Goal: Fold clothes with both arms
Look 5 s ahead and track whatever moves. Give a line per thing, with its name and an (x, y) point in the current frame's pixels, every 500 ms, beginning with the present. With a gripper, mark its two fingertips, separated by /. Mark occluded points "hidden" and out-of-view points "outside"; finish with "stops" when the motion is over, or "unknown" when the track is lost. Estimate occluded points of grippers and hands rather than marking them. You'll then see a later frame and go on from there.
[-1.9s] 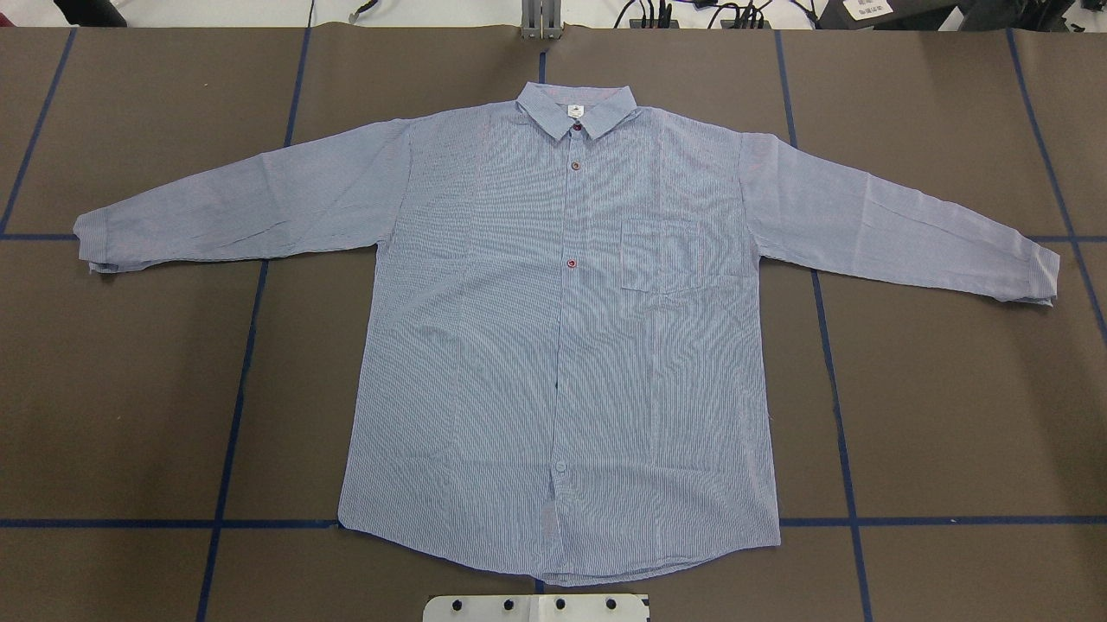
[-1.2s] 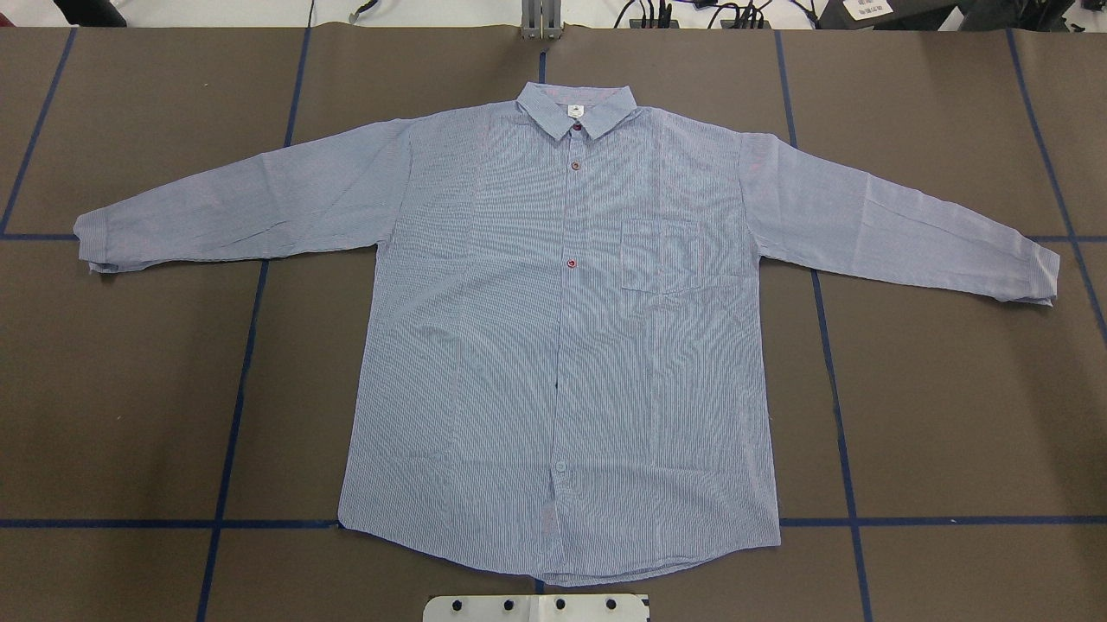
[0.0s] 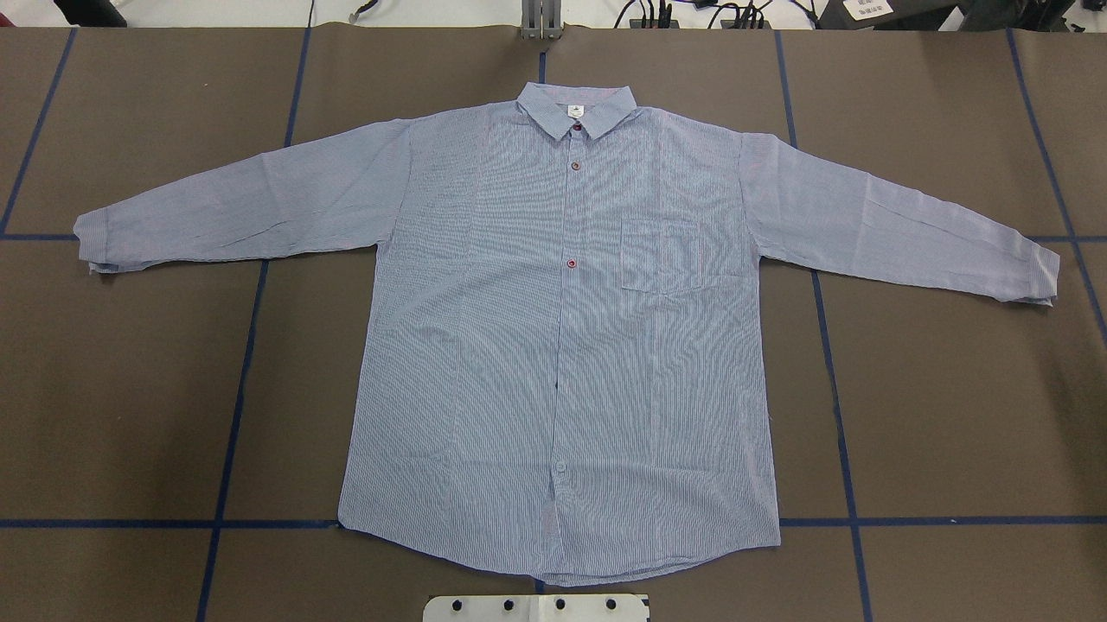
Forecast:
blue striped shirt: (566, 318) (566, 318) (566, 318) (566, 318) (566, 318) (566, 318) (566, 318) (566, 318) (560, 319) (553, 319) (542, 322)
robot's right gripper: outside (1085, 279)/outside (1044, 274)/(1100, 276) (1038, 283)/(1090, 285) (1032, 294)/(1075, 295) (1035, 296)/(1063, 297) (1037, 294)/(1056, 295) (1039, 286)/(1040, 286) (1027, 246)/(1027, 246) (955, 168)/(955, 168) (785, 130)/(785, 130)

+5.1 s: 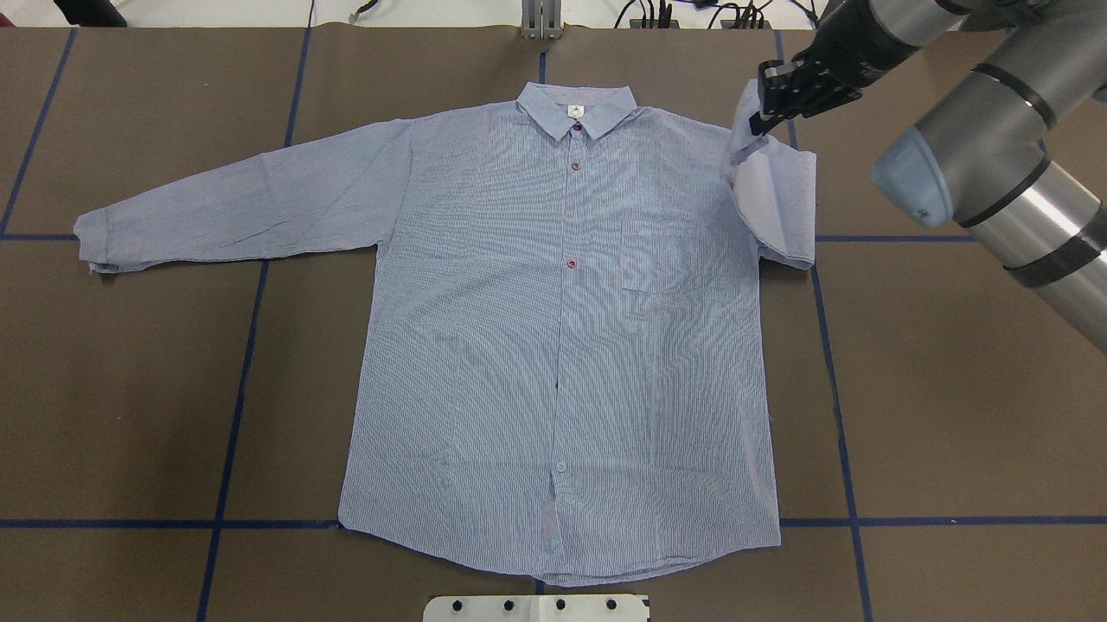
robot's left gripper: outside outside outside outside outside outside outside (18, 238)/(78, 223) (57, 243)/(107, 227) (64, 246)/(98, 235) (73, 243)/(88, 239)
robot's right gripper: (748, 131)/(749, 131) (601, 126)/(601, 126) (542, 142)/(542, 142) (501, 193)/(502, 193) (409, 198)/(451, 189) (400, 190)/(467, 180) (498, 133)/(570, 133) (678, 117)/(751, 118) (761, 122)/(835, 111) stops

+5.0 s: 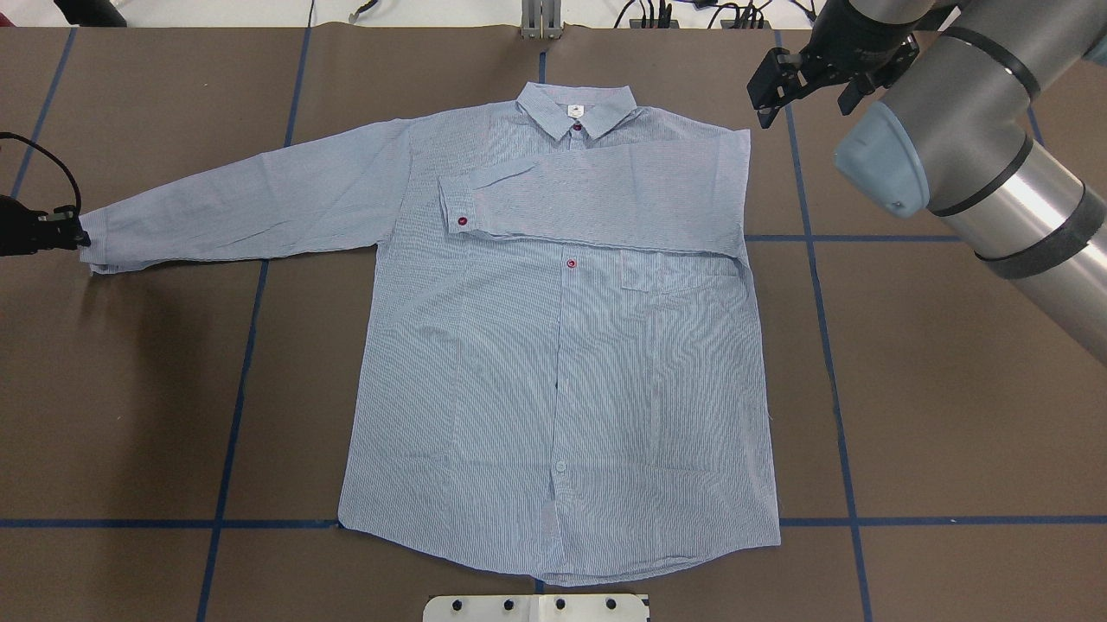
blue striped shirt: (531, 327) (531, 327) (531, 327) (531, 327) (531, 327) (533, 327) (538, 327) (550, 332) (562, 338) stops
robot's left gripper: (73, 243)/(87, 239) (76, 242)/(89, 237) (76, 242)/(91, 238) (81, 244)/(96, 239) (91, 243)/(93, 242) (105, 222)/(106, 222) (194, 151)/(194, 151) (339, 113)/(340, 113) (485, 80)/(485, 80) (553, 113)/(553, 112) (594, 166)/(594, 165)
robot's right gripper: (764, 123)/(838, 110) (766, 122)/(839, 110) (770, 125)/(843, 113) (771, 126)/(845, 114) (773, 128)/(846, 116) (779, 133)/(852, 121) (810, 153)/(883, 142) (853, 177)/(926, 166) (895, 181)/(967, 170) (901, 181)/(974, 170) (904, 185)/(977, 174)

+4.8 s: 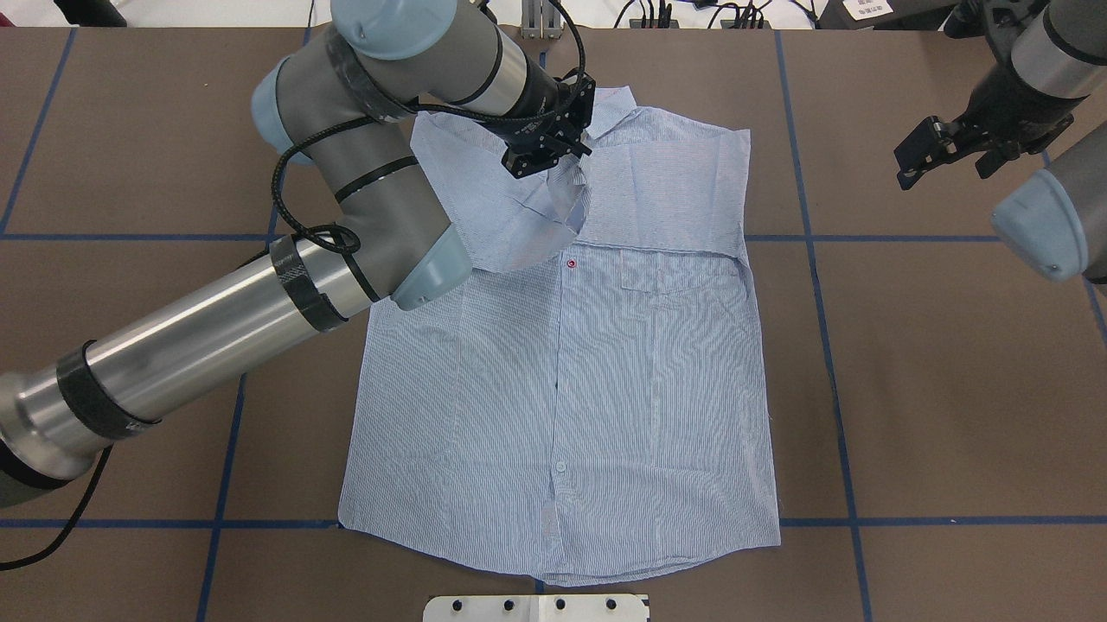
robot's left gripper: (584, 153)/(584, 152) (616, 209)/(618, 208) (676, 285)/(711, 265) (625, 302)/(686, 269) (501, 274)/(568, 249) (390, 282)/(460, 260) (369, 288)/(441, 265) stops
robot's right gripper: (903, 184)/(976, 173) (900, 186)/(973, 176) (889, 191)/(960, 183) (891, 196)/(962, 189) (853, 282)/(923, 281) (788, 411)/(855, 420) (747, 485)/(814, 494) (742, 521)/(809, 526) (745, 539)/(796, 542) (756, 542)/(786, 544) (770, 540)/(772, 540)

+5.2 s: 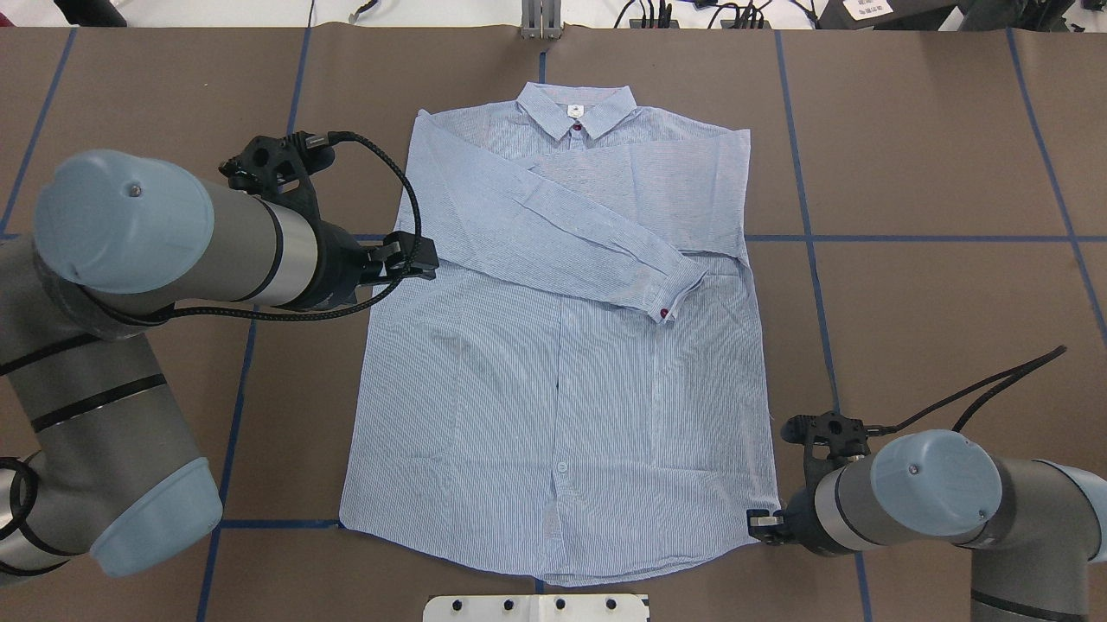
blue striped shirt: (566, 342) (566, 342) (566, 342) (566, 342) (566, 342) (566, 342) (565, 341) (564, 340) (559, 345) (551, 355) (542, 372)
robot's left gripper: (357, 293)/(429, 271) (314, 359)/(384, 340) (330, 482)/(398, 461) (335, 514)/(393, 496) (328, 516)/(380, 500) (329, 515)/(372, 501) (350, 509)/(353, 508) (353, 509)/(354, 509) (335, 512)/(336, 512) (323, 522)/(324, 521) (312, 556)/(313, 555)
robot's right gripper: (769, 536)/(770, 536) (757, 526)/(758, 526) (745, 517)/(746, 517) (744, 507)/(745, 507) (748, 499)/(749, 499) (750, 496)/(751, 496) (751, 494)/(752, 494) (753, 489)/(754, 490) (754, 486)/(755, 486) (753, 497)/(754, 497) (753, 515)/(754, 515)

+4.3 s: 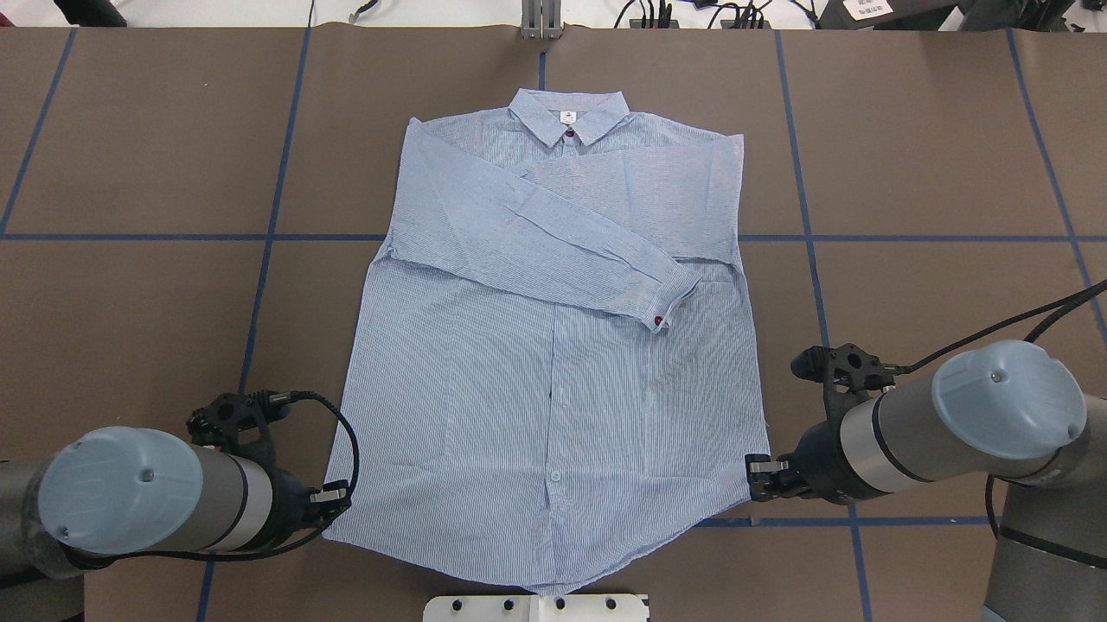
blue striped shirt: (555, 347) (546, 364) (537, 381) (528, 399) (529, 374) (530, 347) (532, 323) (533, 301) (529, 290) (524, 282) (518, 275)
robot's left gripper: (326, 516)/(327, 515) (315, 539)/(317, 539) (308, 579)/(310, 579) outside (300, 620)/(301, 620) (300, 495)/(301, 494) (284, 402)/(285, 402) (303, 344)/(304, 344) (294, 296)/(295, 296) (293, 246)/(294, 246) (303, 231)/(304, 231)
robot's right gripper: (754, 491)/(755, 491) (752, 506)/(753, 506) (756, 525)/(757, 525) (769, 553)/(770, 553) (769, 531)/(769, 531) (741, 428)/(742, 428) (740, 338)/(741, 339) (734, 270)/(734, 270) (718, 225)/(719, 226) (704, 194)/(705, 194) (703, 170)/(704, 170)

